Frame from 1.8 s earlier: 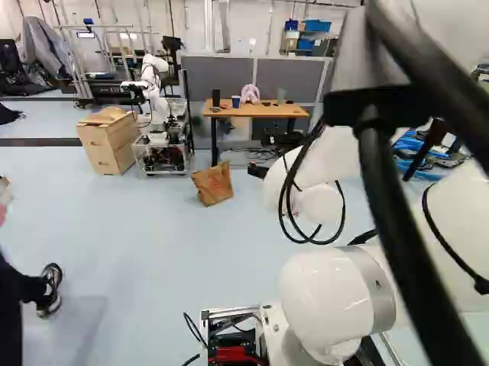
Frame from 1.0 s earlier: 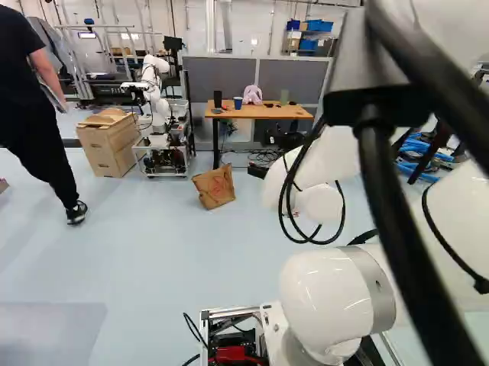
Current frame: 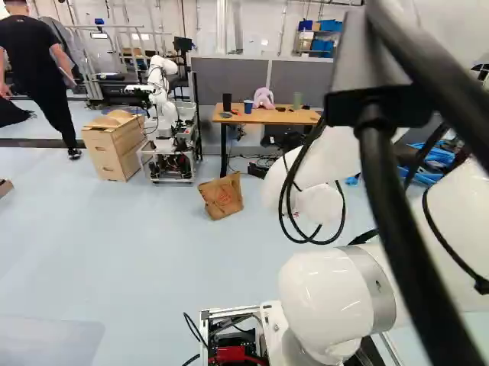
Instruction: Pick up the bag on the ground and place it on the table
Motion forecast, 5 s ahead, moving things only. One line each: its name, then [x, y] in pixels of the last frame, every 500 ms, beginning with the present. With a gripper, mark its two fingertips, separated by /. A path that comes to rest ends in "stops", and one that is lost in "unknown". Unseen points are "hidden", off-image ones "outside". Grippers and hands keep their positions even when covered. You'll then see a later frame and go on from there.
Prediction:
brown paper bag: [222, 197] [227, 202] [229, 208] [230, 214] [231, 222] [232, 231] [233, 241] [235, 251] [236, 258] stops
robot's right gripper: [253, 164]/[286, 163] [253, 164]/[286, 163] [253, 164]/[286, 163] [253, 164]/[286, 163] [253, 164]/[286, 163] [253, 164]/[286, 163] [253, 164]/[286, 163] [253, 164]/[286, 163] [253, 164]/[286, 163] [252, 164]/[285, 163] [244, 168]/[275, 166]

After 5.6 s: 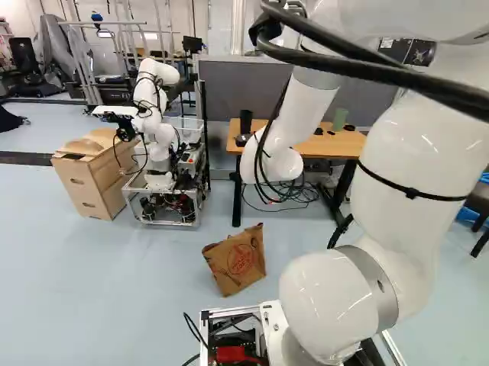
robot's right gripper: [234, 177]/[263, 173] [227, 188]/[254, 182] [221, 197]/[247, 190] [221, 204]/[247, 197] [221, 210]/[246, 203] [222, 218]/[244, 205] [225, 225]/[242, 208] [227, 232]/[238, 211] [230, 238]/[235, 214] [232, 242]/[233, 219] [232, 247]/[233, 223]

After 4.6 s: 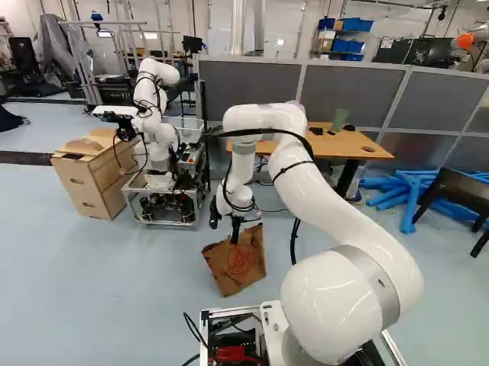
brown paper bag: [236, 260] [236, 260] [236, 260] [236, 260] [236, 260] [235, 259] [236, 255] [235, 249] [236, 246] [237, 242] [237, 238]
robot's right gripper: [232, 243]/[233, 220] [232, 247]/[233, 224] [232, 252]/[233, 228] [231, 256]/[233, 233] [231, 260]/[233, 237] [231, 258]/[232, 242] [232, 249]/[232, 249] [232, 246]/[232, 245] [232, 242]/[232, 241] [232, 237]/[232, 237] [232, 233]/[232, 233]

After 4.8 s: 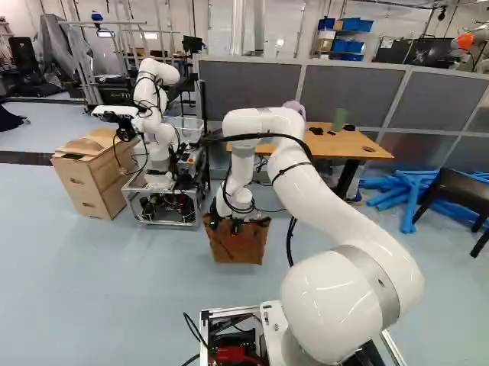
brown paper bag: [237, 239] [237, 235] [237, 231] [238, 226] [239, 221] [240, 217] [241, 213] [243, 210] [245, 208] [247, 207] [250, 201]
robot's right gripper: [232, 235]/[232, 234] [232, 230]/[232, 230] [232, 226]/[232, 225] [232, 221]/[232, 220] [232, 216]/[232, 215] [232, 211]/[232, 210] [232, 205]/[232, 205] [233, 201]/[233, 201] [235, 200]/[235, 199] [237, 198]/[237, 198] [240, 192]/[240, 191]

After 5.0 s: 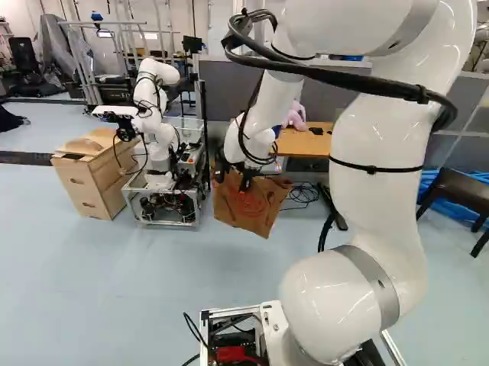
brown paper bag: [250, 201] [252, 194] [253, 187] [254, 180] [256, 174] [257, 168] [260, 166] [263, 162] [268, 156] [272, 149] [274, 145]
robot's right gripper: [240, 192]/[240, 191] [242, 185]/[242, 184] [243, 178]/[243, 177] [244, 171]/[244, 171] [246, 166]/[246, 165] [248, 161]/[248, 161] [251, 159]/[251, 159] [254, 155]/[254, 155] [258, 149]/[258, 149] [262, 142]/[262, 142] [264, 139]/[264, 138]

